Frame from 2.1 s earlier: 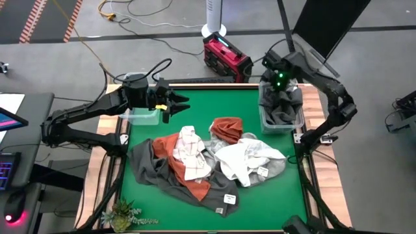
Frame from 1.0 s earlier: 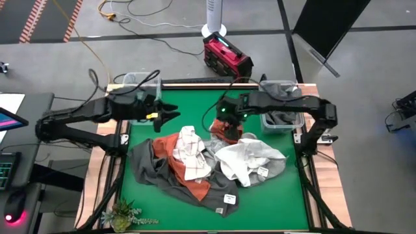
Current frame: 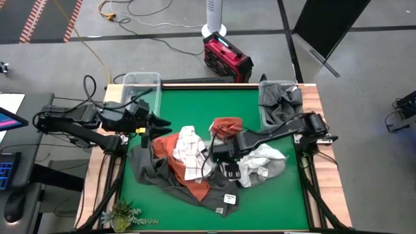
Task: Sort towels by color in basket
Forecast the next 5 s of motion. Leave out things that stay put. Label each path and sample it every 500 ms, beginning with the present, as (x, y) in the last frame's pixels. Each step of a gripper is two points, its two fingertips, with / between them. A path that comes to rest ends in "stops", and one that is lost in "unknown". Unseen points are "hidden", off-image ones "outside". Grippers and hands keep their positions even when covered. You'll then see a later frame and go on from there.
white towel: (242, 164) (233, 159) (200, 129) (195, 101) (192, 105) (188, 100) (175, 86) (155, 73) (152, 76) (148, 78) (144, 87)
robot's left gripper: (171, 124)/(171, 130) (165, 119)/(165, 126) (174, 112)/(175, 121) (181, 95)/(187, 109) (196, 89)/(204, 103) (196, 93)/(198, 96) (178, 78)/(178, 78) (153, 62)/(153, 62) (147, 68)/(147, 68) (149, 62)/(149, 62) (143, 78)/(143, 78)
robot's right gripper: (228, 167)/(228, 156) (224, 157)/(224, 156) (209, 114)/(209, 113) (202, 91)/(202, 91) (190, 97)/(190, 97) (196, 93)/(196, 91) (200, 104)/(202, 94) (205, 119)/(208, 109) (206, 111)/(208, 99) (208, 107)/(210, 95) (208, 108)/(211, 96)

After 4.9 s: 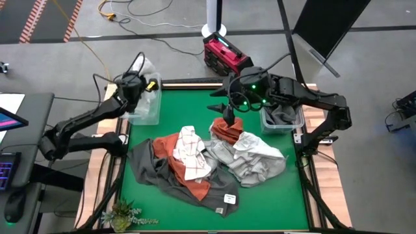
white towel: (144, 86) (144, 94) (145, 98) (144, 100) stops
white checkered towel: (191, 153) (191, 153) (191, 153) (191, 153) (191, 153) (191, 153) (191, 153) (191, 154) (191, 153) (191, 151) (185, 134)
orange towel: (180, 164) (180, 164) (180, 164) (180, 164) (180, 164) (180, 164) (180, 164) (180, 164) (180, 163) (179, 161) (177, 154)
robot's left gripper: (143, 74)/(143, 74) (145, 86)/(145, 86) (147, 93)/(148, 93) (141, 94)/(149, 95) (137, 92)/(149, 94) (149, 87)/(158, 89) (179, 114)/(181, 121) (189, 137)/(192, 145) (187, 145)/(188, 154) (188, 142)/(188, 142) (180, 112)/(181, 113)
robot's right gripper: (208, 108)/(211, 95) (209, 108)/(211, 96) (209, 112)/(211, 100) (209, 114)/(211, 101) (209, 109)/(211, 96) (208, 105)/(211, 92) (219, 97)/(223, 86) (224, 89)/(229, 77) (223, 97)/(226, 84) stops

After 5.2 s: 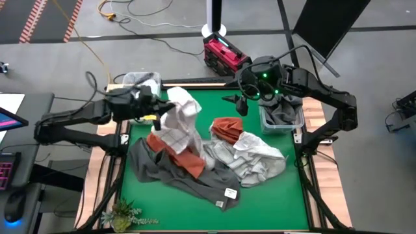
white checkered towel: (181, 124) (170, 94) (127, 74) (118, 67) (117, 62) (124, 65) (143, 80) (139, 86) (130, 89) (129, 92) (134, 95)
robot's left gripper: (176, 103)/(176, 103) (141, 61)/(141, 61) (85, 33)/(85, 33) (56, 26)/(57, 26) (45, 2)/(45, 2) (105, 19)/(105, 19) (124, 56)/(124, 56) (136, 86)/(137, 86) (104, 79)/(104, 79) (106, 72)/(106, 72) (144, 80)/(144, 80)

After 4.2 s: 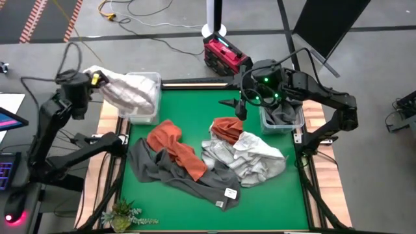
white checkered towel: (126, 90) (131, 93) (136, 96) (140, 99) (141, 101) stops
robot's left gripper: (88, 74)/(88, 74) (129, 75)/(129, 75) (150, 87)/(150, 87) (150, 83)/(150, 82) (148, 97)/(149, 97) (152, 109)/(152, 108) (149, 105)/(154, 99) (137, 91)/(144, 88) (137, 100)/(145, 97) (136, 104)/(145, 104) (161, 110)/(167, 117)
robot's right gripper: (219, 101)/(222, 88) (219, 96)/(221, 83) (218, 101)/(220, 88) (217, 104)/(220, 91) (217, 105)/(219, 93) (217, 105)/(219, 92) (217, 105)/(219, 92) (218, 97)/(221, 85) (219, 90)/(223, 79) (219, 92)/(223, 81) (226, 98)/(230, 87)

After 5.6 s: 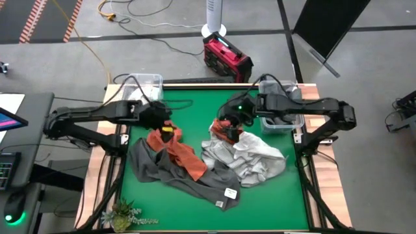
orange towel: (176, 148) (176, 148) (176, 148) (183, 144) (233, 99) (286, 83) (281, 109) (285, 115) (284, 114) (281, 114) (280, 114)
robot's left gripper: (170, 119)/(175, 127) (160, 103)/(166, 108) (159, 109)/(164, 115) (161, 105)/(165, 111) (161, 102)/(165, 107) (162, 98)/(166, 102) (163, 98)/(167, 102) (163, 98)/(167, 102) (163, 98)/(167, 102) (163, 98)/(167, 102) (161, 94)/(165, 99)
robot's right gripper: (216, 133)/(217, 122) (190, 150)/(192, 140) (177, 155)/(182, 147) (183, 141)/(183, 141) (243, 77)/(243, 77) (294, 55)/(294, 55) (291, 82)/(291, 82) (276, 100)/(276, 100) (273, 104)/(273, 104) (267, 121)/(267, 121) (265, 124)/(269, 121)

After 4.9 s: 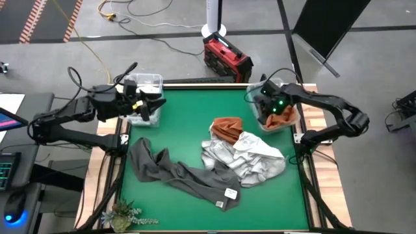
rust ribbed towel: (227, 129) (227, 129) (227, 129) (227, 129) (227, 129) (227, 129) (227, 129) (227, 129) (227, 130) (229, 127) (246, 98)
robot's right gripper: (265, 124)/(267, 122) (268, 110)/(276, 105) (275, 121)/(280, 112) (280, 121)/(282, 117) (269, 111)/(269, 111) (271, 117)/(272, 115) (270, 105)/(277, 96) (238, 115)/(243, 103) (224, 137)/(227, 126) (226, 137)/(226, 136) (243, 97)/(244, 96)

